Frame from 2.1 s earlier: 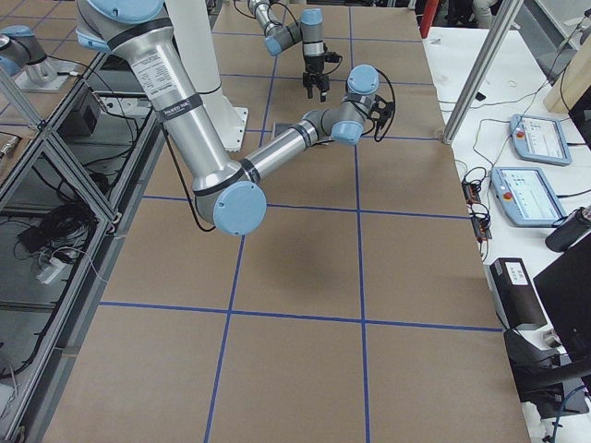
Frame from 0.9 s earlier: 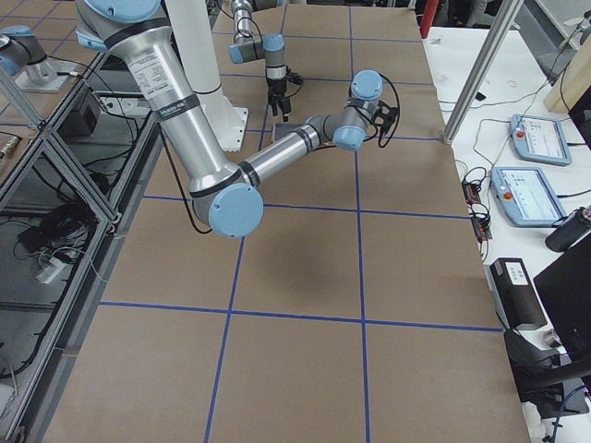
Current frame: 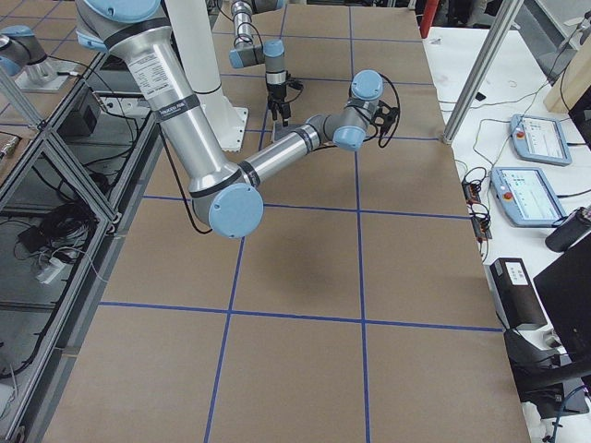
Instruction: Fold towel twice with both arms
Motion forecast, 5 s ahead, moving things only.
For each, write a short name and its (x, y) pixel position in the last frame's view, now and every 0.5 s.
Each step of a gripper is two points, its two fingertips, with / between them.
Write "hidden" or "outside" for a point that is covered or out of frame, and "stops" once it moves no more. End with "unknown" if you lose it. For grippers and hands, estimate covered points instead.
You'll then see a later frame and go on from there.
robot's left gripper: (274, 118)/(284, 124) (275, 119)/(283, 125) (275, 120)/(283, 126) (275, 121)/(283, 126) (276, 123)/(282, 127) (277, 123)/(281, 126) (274, 124)/(278, 127) (273, 125)/(276, 127) (275, 125)/(275, 125) (282, 120)/(282, 121) (298, 118)/(299, 118)

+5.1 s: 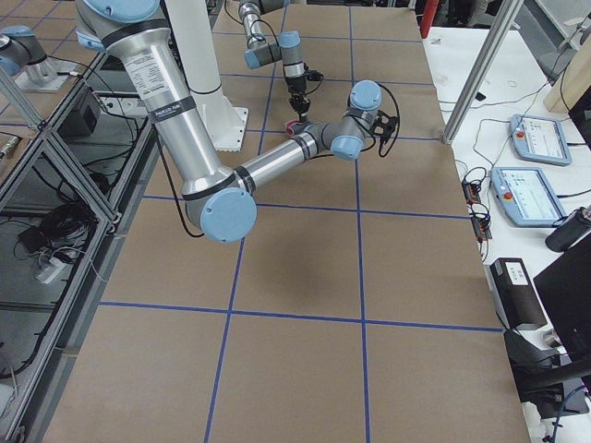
grey and pink towel: (310, 133) (314, 133) (318, 133) (320, 133) stops
robot's left gripper: (302, 119)/(302, 119) (315, 121)/(315, 121) (321, 123)/(321, 124) (324, 125)/(324, 125) (326, 125)/(326, 125) (329, 127)/(329, 127) (329, 124)/(337, 124) (343, 109)/(357, 108) (356, 93)/(371, 92) (362, 83)/(377, 82) (364, 82)/(378, 81)
robot's right gripper: (365, 123)/(355, 145) (366, 124)/(355, 146) (366, 126)/(356, 148) (366, 126)/(356, 148) (366, 127)/(356, 149) (366, 129)/(356, 151) (366, 131)/(356, 153) (359, 124)/(350, 146) (342, 117)/(337, 138) (325, 117)/(326, 138) (323, 127)/(326, 145)

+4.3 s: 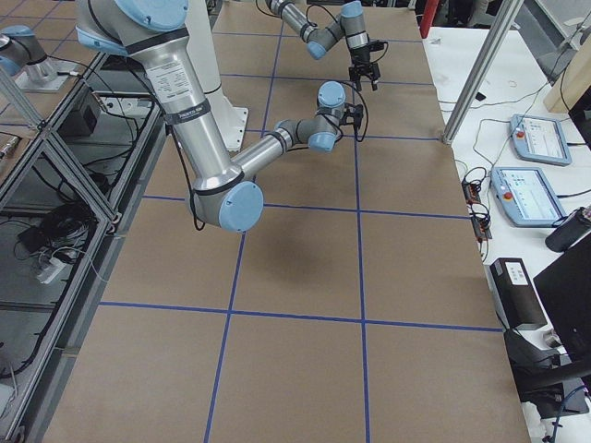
robot's right gripper: (332, 116)/(330, 137) (324, 124)/(326, 143) (322, 128)/(326, 144) (324, 127)/(326, 138) (323, 130)/(325, 137) (324, 132)/(326, 140) (321, 133)/(324, 141) (320, 136)/(320, 137) (323, 136)/(323, 136) (328, 137)/(328, 137) (332, 133)/(333, 138)

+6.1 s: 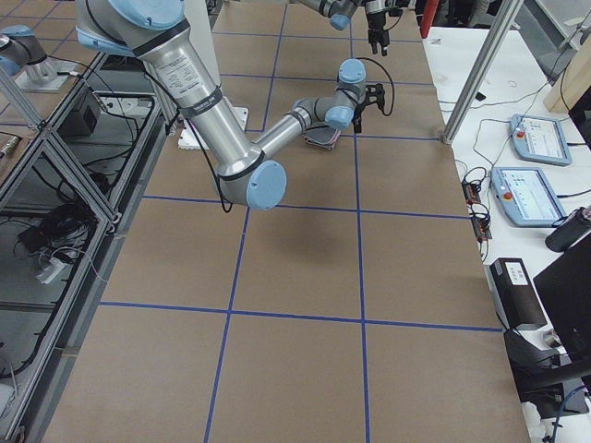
robot's left gripper: (373, 53)/(382, 54) (377, 21)/(379, 28) outside/(367, 8) outside outside outside outside stops
robot's right gripper: (354, 108)/(356, 128) (379, 144)/(385, 164) (392, 203)/(403, 227) (378, 251)/(388, 279) (354, 272)/(359, 304) (334, 277)/(336, 309) (332, 278)/(334, 311) (336, 281)/(335, 316) (334, 278)/(331, 313) stops

